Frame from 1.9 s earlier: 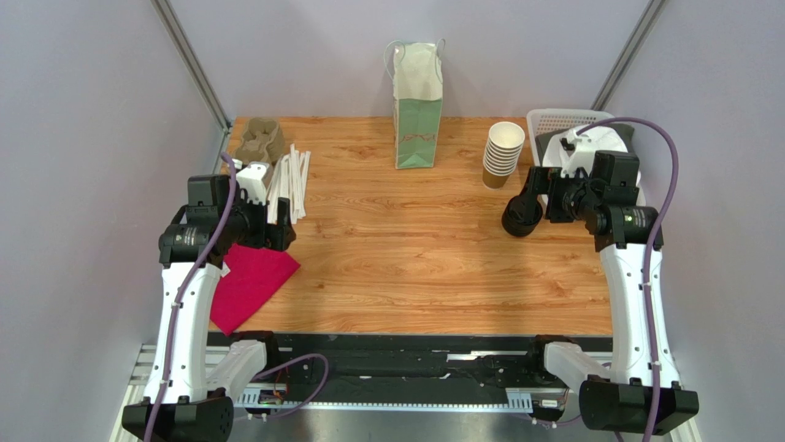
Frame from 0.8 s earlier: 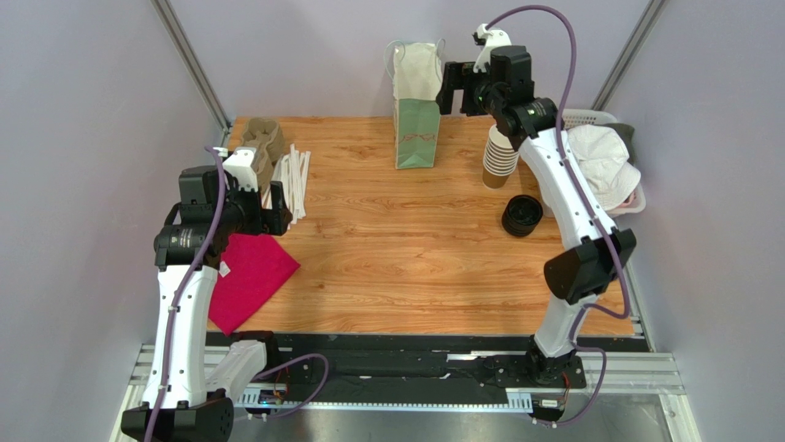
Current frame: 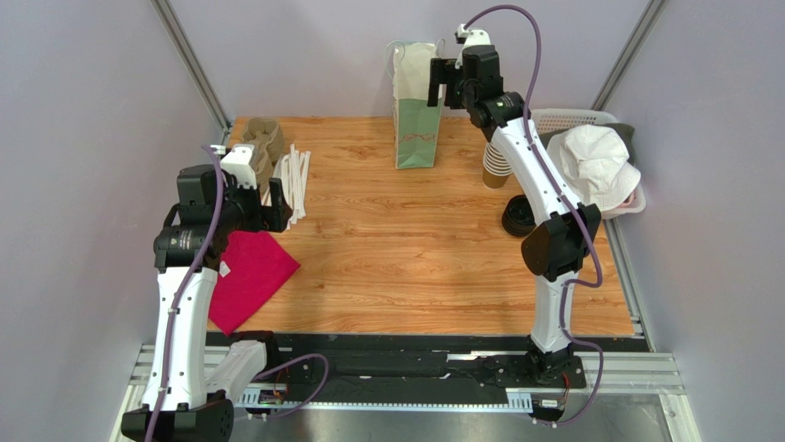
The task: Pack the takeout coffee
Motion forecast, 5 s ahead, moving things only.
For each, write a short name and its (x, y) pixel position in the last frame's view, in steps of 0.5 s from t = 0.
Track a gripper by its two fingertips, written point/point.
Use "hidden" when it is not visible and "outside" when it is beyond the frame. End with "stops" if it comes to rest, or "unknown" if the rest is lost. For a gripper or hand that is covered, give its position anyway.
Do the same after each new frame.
brown paper cup: hidden (504, 141) (504, 141) (504, 141) (504, 141) (507, 141) (511, 139) (514, 135) stops
robot's right gripper: (435, 91)/(469, 91) (479, 127)/(511, 120) (475, 149)/(501, 142) (480, 142)/(502, 135) (489, 144)/(499, 141) (495, 142)/(496, 142) (497, 141)/(500, 140) (501, 136)/(501, 136) (505, 133)/(507, 133) stops

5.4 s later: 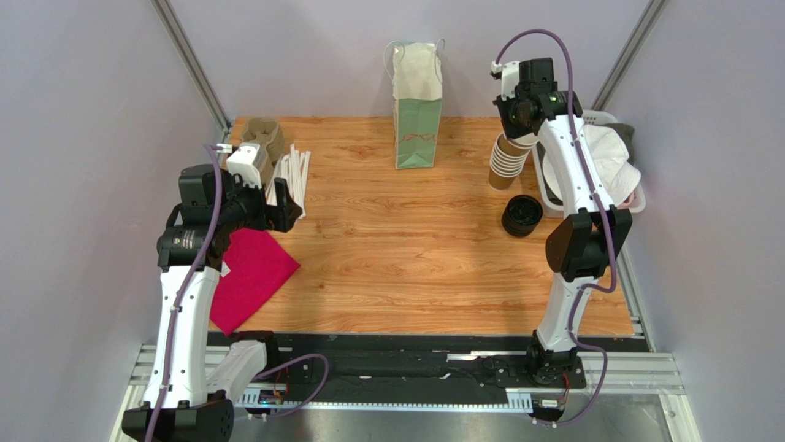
robot's left gripper: (267, 203)/(301, 209) (312, 176)/(337, 200) (372, 189)/(380, 230) (471, 173)/(467, 189) (498, 144)/(496, 157) (506, 142)/(505, 145) (509, 143)/(508, 147) (510, 143)/(509, 146) (511, 145)/(510, 148) (512, 142)/(511, 144) (514, 138)/(513, 141)

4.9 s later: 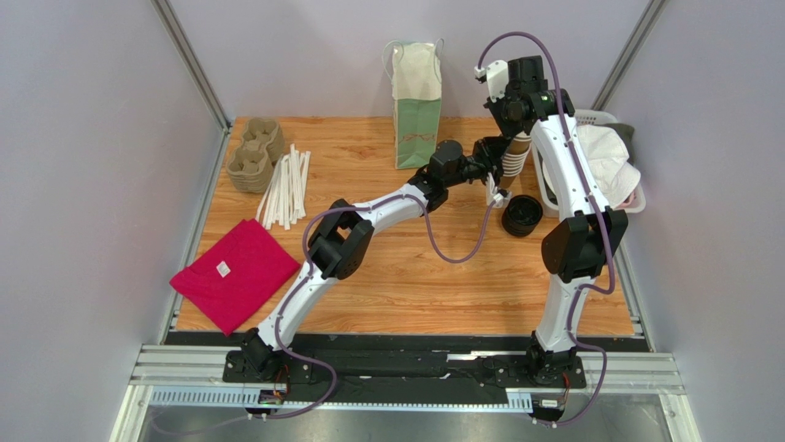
brown paper cup: (519, 131) (519, 131) (520, 126) (518, 118) (514, 111) (484, 154) (445, 217) (419, 247) (407, 259) stops
robot's left gripper: (514, 139)/(513, 141) (512, 141)/(512, 143) (508, 149)/(507, 152) (505, 156)/(503, 159) (485, 155)/(482, 172) (360, 169)/(378, 212) (302, 228)/(328, 260) (305, 230)/(332, 244) (305, 223)/(332, 229) stops
robot's right gripper: (507, 129)/(507, 129) (508, 129)/(508, 129) (509, 124)/(509, 124) (513, 112)/(513, 112) (514, 102)/(514, 102) (483, 150)/(483, 150) (433, 213)/(433, 213) (409, 245)/(409, 245) (395, 262)/(395, 262) (394, 266)/(394, 266) (394, 270)/(395, 266)

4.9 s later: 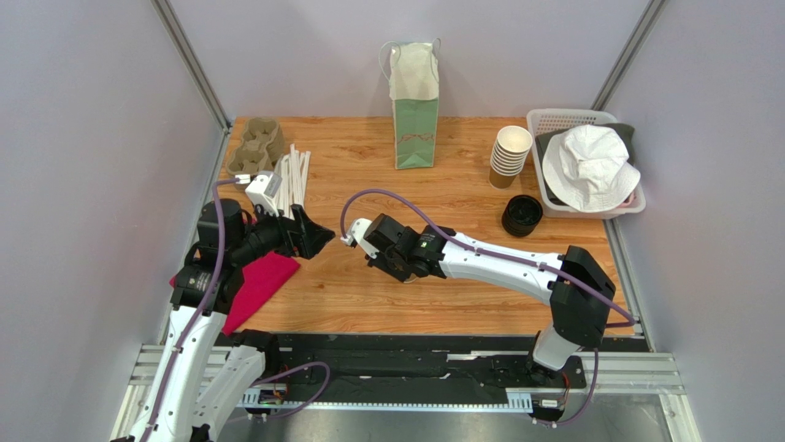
black cup lid: (522, 212) (522, 212) (522, 212) (522, 212) (522, 212) (522, 212) (524, 213) (527, 213) (524, 206) (509, 192) (464, 219)
robot's left gripper: (306, 225)/(333, 231) (307, 225)/(334, 231) (311, 217)/(338, 225) (318, 216)/(343, 228) (318, 215)/(344, 227) (319, 216)/(344, 227) (319, 216)/(344, 227) (319, 217)/(344, 228) (319, 217)/(344, 228) (322, 213)/(344, 233) (372, 224)/(371, 270)
robot's right gripper: (394, 269)/(395, 266) (392, 271)/(405, 247) (501, 199)/(519, 191) (506, 214)/(520, 209) (505, 217)/(518, 212) (508, 220)/(519, 217) (512, 218)/(514, 217) (513, 216)/(514, 216) (517, 213)/(517, 213) (498, 196)/(498, 196) (446, 238)/(446, 238)

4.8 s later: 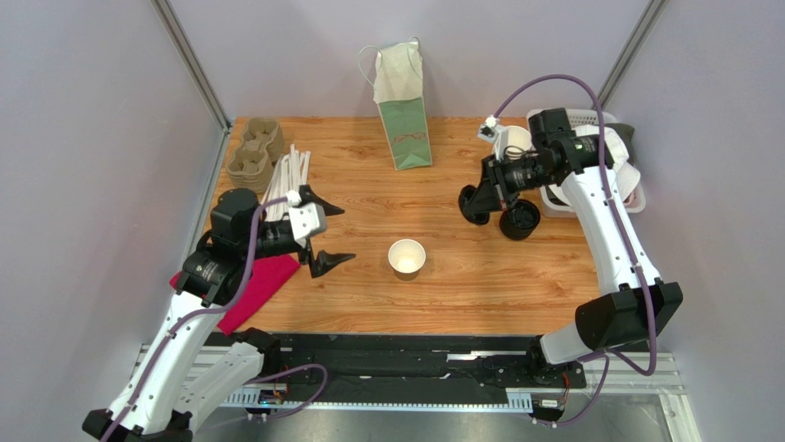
black cup lid: (475, 205) (440, 251) (423, 271) (408, 247) (394, 207) (387, 182) (383, 173) (381, 171) (384, 172) (388, 174) (404, 197)
robot's left gripper: (346, 213)/(356, 254) (407, 245)/(395, 284) (421, 259)/(410, 285) (412, 265)/(412, 265) (391, 213)/(391, 213) (386, 182)/(386, 182) (382, 174)/(382, 174) (382, 171)/(382, 171) (382, 171)/(382, 171) (377, 172)/(385, 175) (328, 201)/(352, 206)
robot's right gripper: (465, 212)/(465, 212) (431, 263)/(431, 263) (419, 281)/(419, 281) (413, 260)/(413, 258) (449, 176)/(459, 172) (421, 172)/(430, 172) (403, 172)/(408, 174) (396, 171)/(400, 173) (393, 172)/(394, 173) (393, 174)/(393, 174) (422, 194)/(422, 194)

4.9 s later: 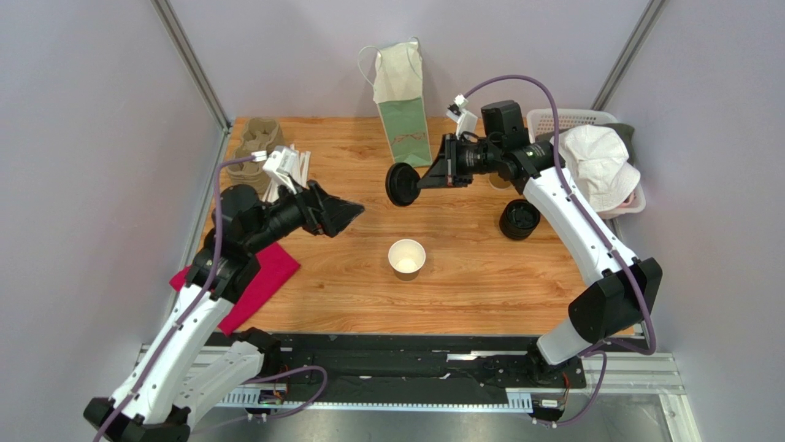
black cup lid: (402, 184) (410, 237) (409, 250) stops
robot's left gripper: (340, 198)/(362, 204) (339, 251)/(361, 244) (360, 252)/(373, 244) (366, 249)/(373, 244) stops
robot's right gripper: (418, 185)/(418, 185) (424, 245)/(424, 245) (424, 234)/(424, 234) (419, 239)/(419, 239) (418, 237)/(418, 237) (416, 238)/(416, 238) (419, 236)/(419, 236) (417, 239)/(417, 239) stops

